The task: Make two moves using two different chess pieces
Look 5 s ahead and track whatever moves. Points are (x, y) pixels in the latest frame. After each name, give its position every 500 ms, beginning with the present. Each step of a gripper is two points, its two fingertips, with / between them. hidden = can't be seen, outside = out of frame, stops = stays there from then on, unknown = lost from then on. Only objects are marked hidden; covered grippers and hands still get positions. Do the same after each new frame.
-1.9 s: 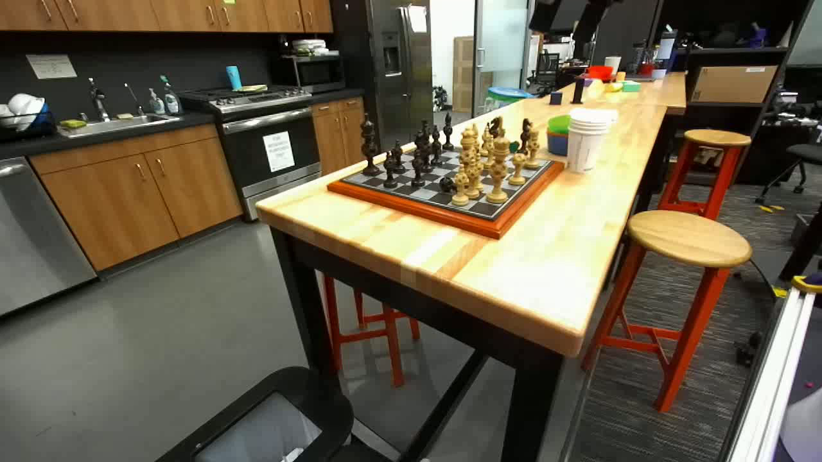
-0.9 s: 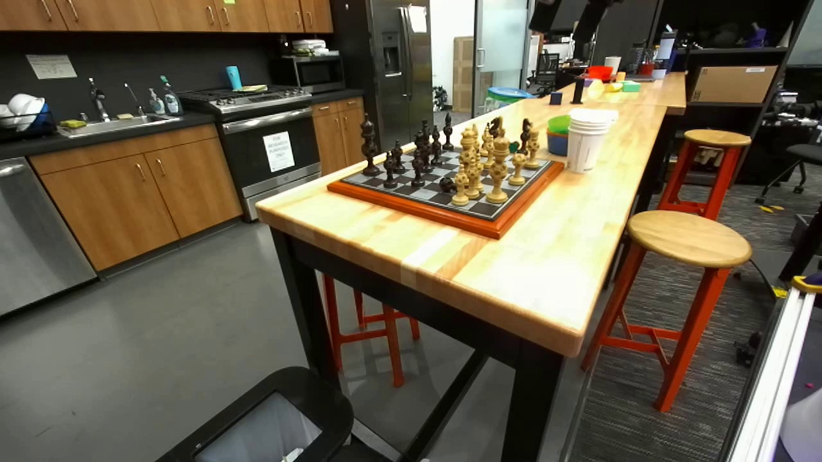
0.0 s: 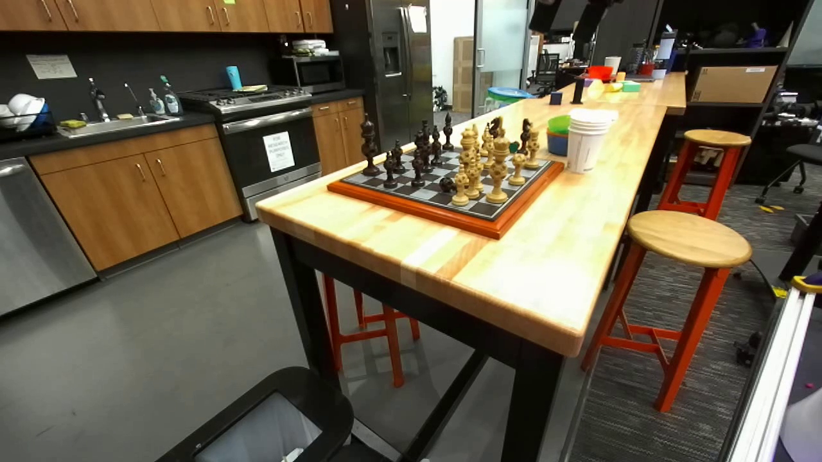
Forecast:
gripper: (575, 46)/(537, 37) (575, 46)/(537, 37) (575, 46)/(537, 37) (575, 46)/(537, 37) (575, 46)/(537, 37) (575, 46)/(537, 37) (561, 47)/(526, 42) (484, 47)/(451, 54) (423, 63)/(398, 76) (409, 71)/(391, 83) (408, 70)/(390, 82)

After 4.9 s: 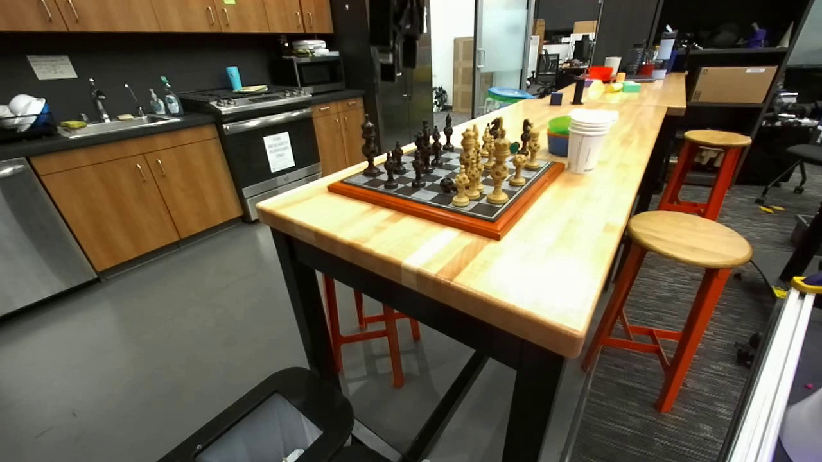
gripper: (408, 70)/(390, 82) (408, 70)/(390, 82) (408, 70)/(390, 82) (409, 73)/(391, 85) (415, 83)/(400, 97) (403, 95)/(389, 109) (396, 94)/(382, 109) (421, 97)/(407, 115) (445, 111)/(430, 129) (455, 116)/(440, 134) (455, 118)/(439, 136)

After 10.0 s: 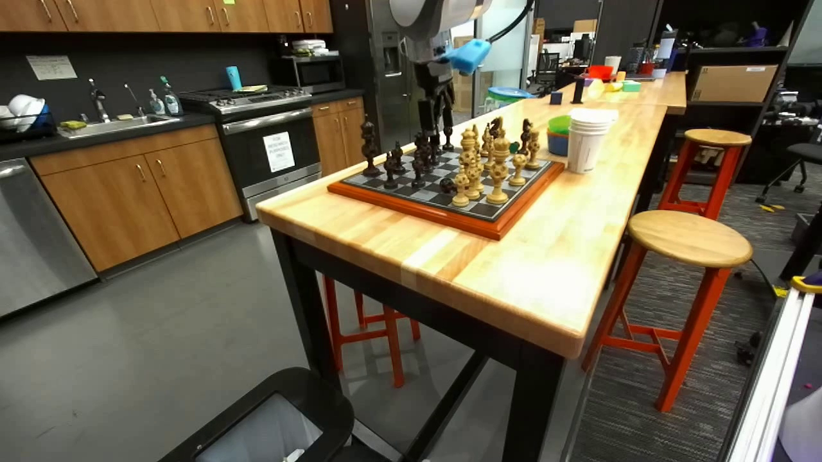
light wooden chess piece: (470, 148) (470, 148) (470, 148) (470, 148) (470, 148) (470, 148) (470, 148) (470, 148) (470, 148) (471, 145) (475, 122)
gripper: (448, 128)/(436, 145) (452, 115)/(439, 131) (440, 112)/(422, 123) (439, 126)/(421, 136) (452, 126)/(432, 136) (467, 125)/(446, 134) (475, 128)/(454, 138) (478, 130)/(459, 139) (472, 136)/(465, 139) (472, 137)/(468, 139) (475, 114)/(470, 116)

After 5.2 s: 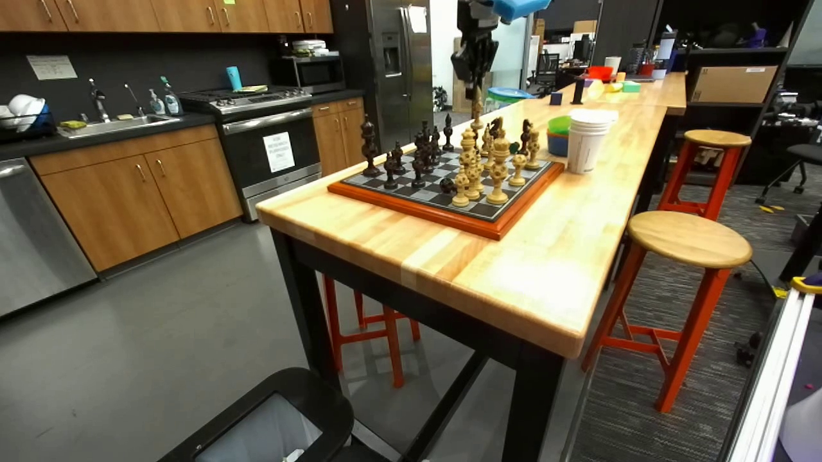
light wooden chess piece: (477, 109) (472, 98) (468, 86) (464, 82) (461, 92) (458, 102) (457, 112) (456, 121) (457, 131) stops
gripper: (475, 98)/(471, 100) (476, 97)/(471, 99) (468, 67)/(464, 69) (458, 75)/(454, 78) (451, 90)/(448, 93) (453, 93)/(450, 96) (456, 102)/(452, 105) (455, 112)/(451, 114) (457, 116)/(451, 121) (464, 117)/(455, 123) (459, 103)/(449, 108)

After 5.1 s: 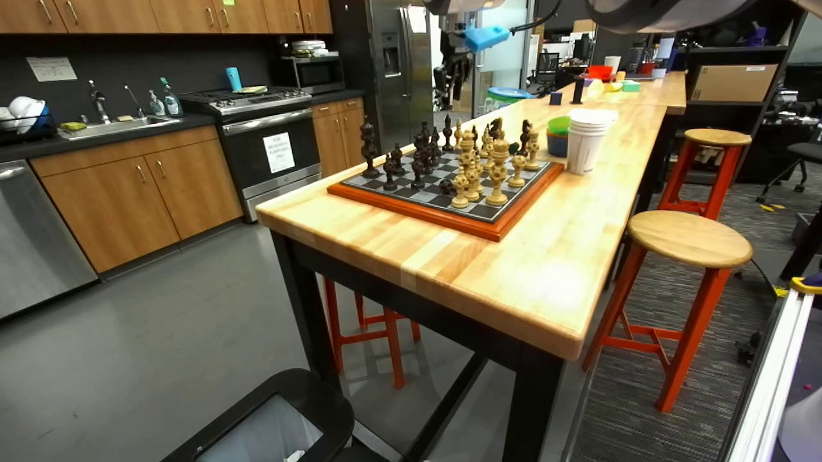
gripper: (457, 99)/(447, 104) (455, 78)/(445, 82) (457, 61)/(444, 61) (465, 76)/(443, 72) (467, 83)/(444, 79) (460, 84)/(438, 81) (450, 94)/(425, 92) (446, 112)/(417, 113) (448, 125)/(418, 127) (447, 138)/(417, 141) (443, 140)/(411, 144)

